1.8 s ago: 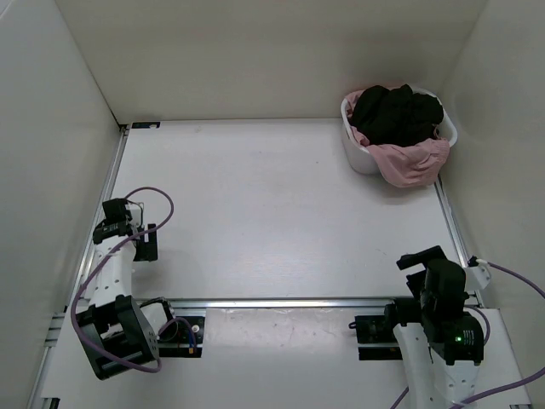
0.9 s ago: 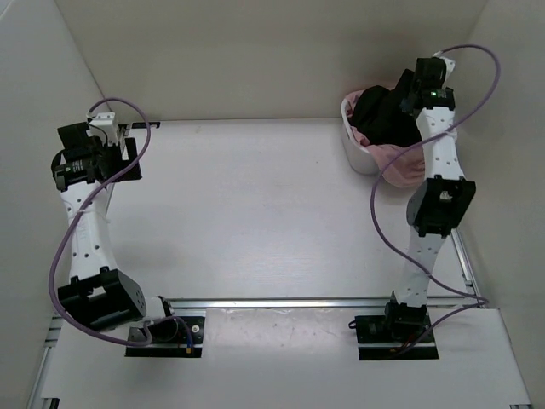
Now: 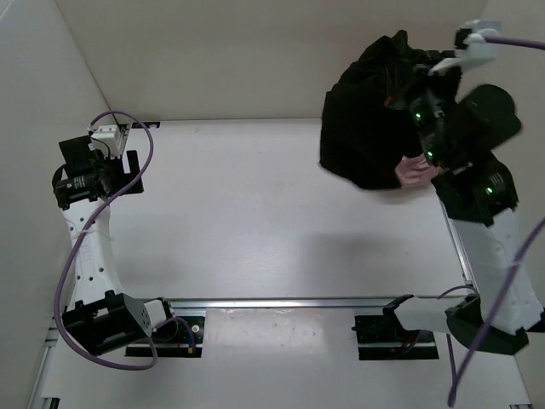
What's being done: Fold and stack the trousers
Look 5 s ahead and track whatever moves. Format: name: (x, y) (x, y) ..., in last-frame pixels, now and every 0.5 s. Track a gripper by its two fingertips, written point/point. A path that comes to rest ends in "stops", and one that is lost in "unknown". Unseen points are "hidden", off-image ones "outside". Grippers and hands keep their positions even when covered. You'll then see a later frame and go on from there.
black trousers: (375, 119) (300, 179) (240, 217) (239, 217) (239, 216) (213, 188) (236, 186) (249, 215) (264, 234) (267, 237) (282, 218)
robot's left gripper: (110, 185)/(140, 182) (107, 189)/(138, 187) (109, 191)/(140, 190) (160, 224)/(183, 227) (183, 217)/(191, 218) (187, 140)/(187, 140) (224, 118)/(224, 118) (259, 175)/(264, 188) (228, 207)/(240, 231) (209, 231)/(224, 251) (217, 234)/(217, 234)
robot's right gripper: (389, 56)/(389, 56) (281, 131)/(281, 131) (201, 224)/(218, 203) (276, 201)/(300, 201) (286, 224)/(286, 224) (219, 236)/(219, 236) (251, 214)/(276, 195) (318, 184)/(350, 187) (315, 209)/(345, 213) (320, 246)/(343, 255) (351, 221)/(351, 221)

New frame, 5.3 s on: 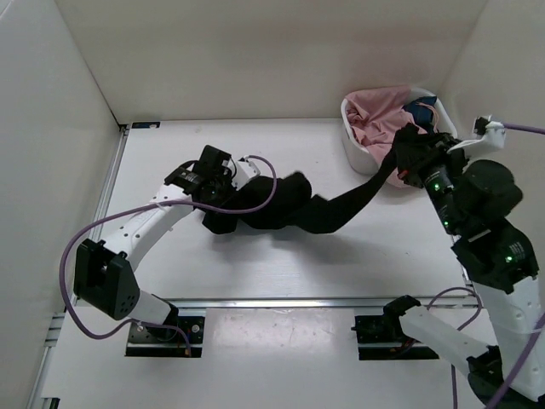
black trousers: (296, 200) (261, 189) (240, 204) (242, 203) (252, 215) (254, 219) (255, 215) (260, 200) (255, 216) (255, 216) (266, 205)
robot's left gripper: (220, 201)/(220, 201) (191, 190)/(203, 201) (104, 205)/(133, 207) (109, 200)/(136, 208) (149, 196)/(158, 222) (135, 177)/(145, 202) (127, 174)/(142, 198) (88, 214)/(110, 233) (102, 191)/(131, 201) (168, 230)/(188, 245) (182, 243)/(182, 243)
robot's right gripper: (394, 143)/(394, 143) (199, 132)/(199, 132) (202, 211)/(219, 192) (281, 151)/(304, 148) (244, 180)/(264, 176) (228, 211)/(241, 203) (223, 218)/(223, 218) (266, 169)/(266, 169) (212, 246)/(223, 231) (294, 173)/(315, 173) (307, 187)/(307, 187)

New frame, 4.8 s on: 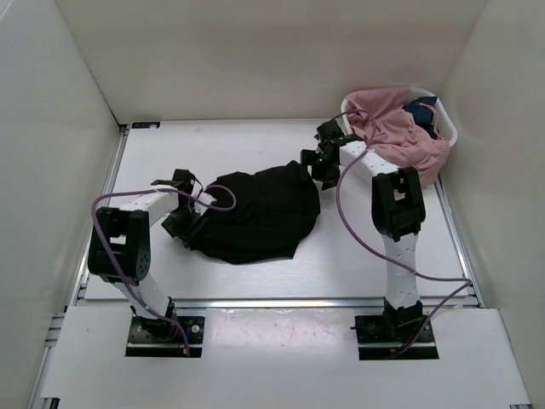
black trousers: (255, 216) (287, 183) (305, 166) (271, 228) (267, 239) (262, 223) (270, 198) (272, 191) (272, 191) (280, 179) (328, 177)
robot's left gripper: (176, 237)/(188, 246) (155, 198)/(155, 198) (111, 167)/(111, 167) (119, 200)/(124, 202) (161, 234)/(178, 245) (199, 256)/(199, 256) (203, 239)/(211, 250) (170, 220)/(186, 226) (164, 219)/(182, 225) (160, 218)/(178, 225) (182, 198)/(198, 211)
robot's right gripper: (300, 186)/(320, 188) (317, 152)/(317, 152) (258, 156)/(258, 156) (274, 238)/(296, 224) (273, 267)/(292, 249) (302, 233)/(302, 233) (279, 178)/(304, 172) (236, 254)/(252, 237) (239, 242)/(245, 235) (261, 185)/(261, 185) (419, 123)/(419, 123)

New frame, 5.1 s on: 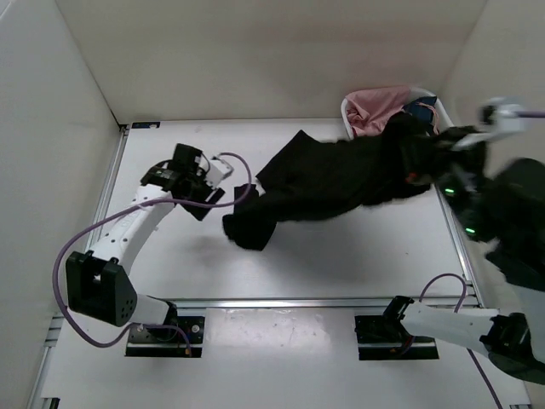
black trousers: (334, 177) (317, 212) (312, 217) (304, 214) (287, 176) (285, 196) (280, 205) (280, 205) (280, 205) (281, 201) (281, 200)
robot's left gripper: (191, 200)/(207, 214) (222, 220)/(233, 236) (226, 189)/(240, 198) (219, 205)/(219, 205) (101, 181)/(101, 181) (91, 206)/(91, 206) (111, 197)/(132, 201) (103, 231)/(122, 228) (109, 226)/(121, 224) (97, 230)/(97, 230) (76, 253)/(76, 253)
robot's right gripper: (400, 133)/(400, 133) (427, 179)/(427, 179) (404, 205)/(404, 205) (368, 199)/(368, 199) (409, 133)/(409, 133) (407, 186)/(407, 186) (406, 202)/(406, 202) (404, 205)/(404, 205) (404, 209)/(404, 209) (415, 166)/(415, 166) (426, 226)/(426, 226)

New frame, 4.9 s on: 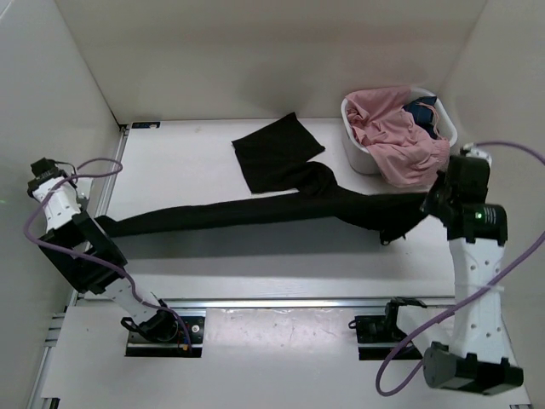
black trousers: (284, 191) (270, 231) (264, 244) (264, 244) (264, 244) (260, 248) (253, 250) stops
robot's left gripper: (73, 237)/(73, 237) (90, 294)/(90, 294) (74, 297)/(89, 296) (108, 200)/(126, 206) (245, 177)/(257, 191) (252, 189)/(252, 189) (232, 192)/(243, 208) (226, 153)/(243, 163) (245, 160)/(245, 160) (179, 140)/(179, 140) (159, 161)/(159, 161)
robot's right gripper: (431, 203)/(431, 203) (408, 286)/(408, 286) (417, 265)/(431, 292) (404, 229)/(425, 248) (380, 238)/(400, 255) (390, 259)/(390, 259) (388, 243)/(390, 244) (390, 234)/(399, 238) (391, 230)/(412, 240) (396, 211)/(412, 224) (395, 209)/(406, 225)

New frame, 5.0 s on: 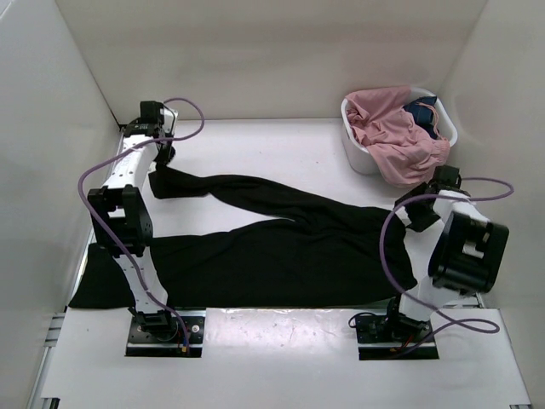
black trousers: (254, 252) (252, 251) (249, 251) (249, 252) (249, 252) (249, 253) (250, 257) (250, 267) (246, 261) (246, 263) (249, 269)
robot's left gripper: (159, 161)/(159, 161) (148, 162)/(148, 162) (109, 150)/(109, 150) (119, 167)/(119, 167) (120, 171)/(120, 171) (117, 166)/(117, 166) (91, 187)/(91, 187) (78, 267)/(78, 267) (74, 246)/(74, 246) (80, 244)/(80, 244) (90, 297)/(91, 297)
robot's right gripper: (395, 209)/(406, 225) (391, 217)/(391, 217) (430, 203)/(430, 203) (371, 202)/(384, 216) (370, 214)/(379, 223) (386, 214)/(386, 214) (419, 221)/(419, 221) (412, 251)/(412, 251) (406, 248)/(406, 248) (409, 232)/(409, 232) (404, 268)/(404, 268)

